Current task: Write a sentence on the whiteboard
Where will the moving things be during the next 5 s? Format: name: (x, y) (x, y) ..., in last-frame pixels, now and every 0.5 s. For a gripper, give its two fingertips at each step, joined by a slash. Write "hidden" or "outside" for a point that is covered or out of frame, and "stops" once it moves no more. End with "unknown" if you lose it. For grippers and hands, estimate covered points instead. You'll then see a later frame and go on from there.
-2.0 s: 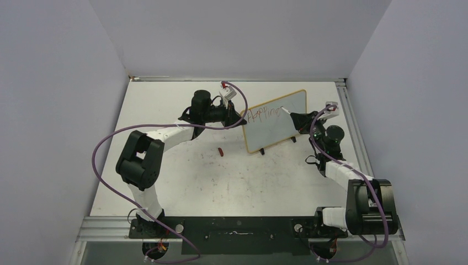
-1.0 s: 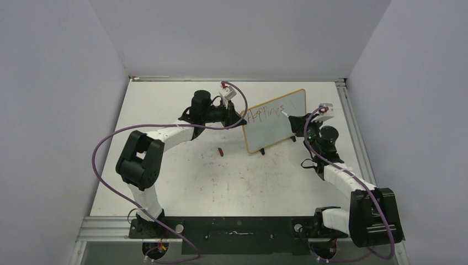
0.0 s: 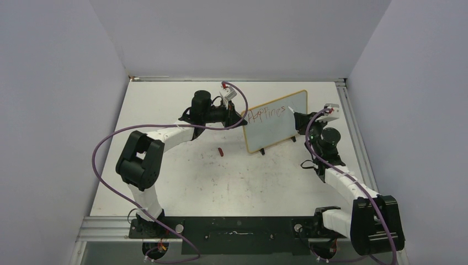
white marker pen: (295, 113) (294, 111) (293, 112) (293, 114) (295, 115) (292, 118) (295, 116) (304, 114) (302, 113) stops
robot's right gripper: (296, 113)/(299, 113) (296, 111)/(298, 111) (294, 112)/(296, 112) (294, 114)/(297, 114) (296, 115)/(298, 115) (293, 118)/(295, 118) (297, 116)/(299, 117) (307, 113)/(309, 114) (304, 114)/(306, 114) stops

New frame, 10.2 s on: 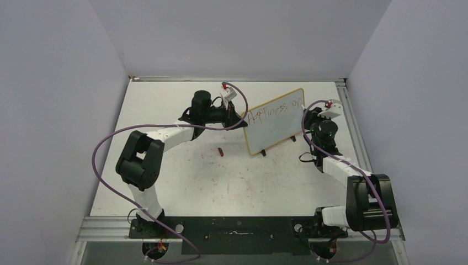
white marker pen: (305, 111) (294, 114) (278, 123) (259, 139) (258, 140) (259, 143) (260, 142) (260, 140) (260, 139) (259, 150) (261, 145)
robot's right gripper: (306, 110)/(308, 111) (310, 111)/(312, 112) (276, 125)/(278, 125) (259, 138)/(262, 137) (259, 139)/(261, 138) (260, 142)/(263, 142) (262, 141)/(264, 140) (261, 139)/(264, 139) (261, 138)/(264, 137) (260, 149)/(262, 148) (262, 144)/(265, 144)

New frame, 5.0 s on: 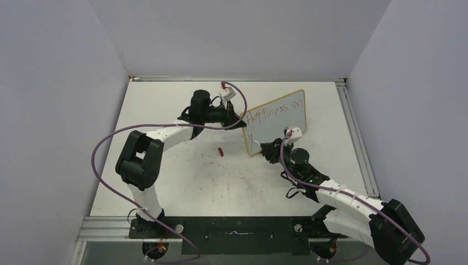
white marker pen: (261, 145) (261, 140) (262, 142) (263, 143) (262, 138) (262, 138) (263, 137) (265, 138) (267, 142) (268, 135) (269, 138)
robot's right gripper: (262, 144)/(265, 144) (263, 139)/(265, 139) (262, 139)/(265, 138) (264, 143)/(267, 142) (263, 137)/(266, 136) (263, 137)/(266, 136) (267, 135)/(270, 135) (266, 136)/(269, 135) (269, 143)/(271, 142) (270, 134)/(273, 134) (271, 140)/(274, 139)

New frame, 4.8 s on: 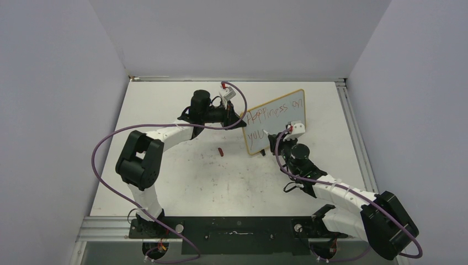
white marker pen: (268, 135) (271, 142) (271, 133) (272, 135) (274, 137) (275, 139) (275, 135) (276, 133) (279, 132) stops
robot's right gripper: (270, 135)/(273, 135) (272, 142)/(274, 141) (272, 133)/(275, 132) (275, 131)/(277, 131) (275, 137)/(278, 136) (275, 138)/(278, 138) (275, 133)/(278, 133) (278, 132)/(280, 132) (278, 131)/(281, 131) (287, 130)/(289, 130) (284, 131)/(286, 131)

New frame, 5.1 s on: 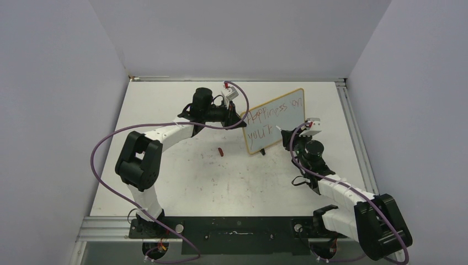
white marker pen: (282, 132) (285, 129) (286, 130) (287, 138) (287, 142) (287, 132) (287, 128) (288, 129) stops
robot's right gripper: (284, 131)/(286, 131) (287, 128)/(289, 128) (287, 130)/(290, 130) (288, 137)/(290, 137) (288, 141)/(291, 142) (288, 132)/(290, 132) stops

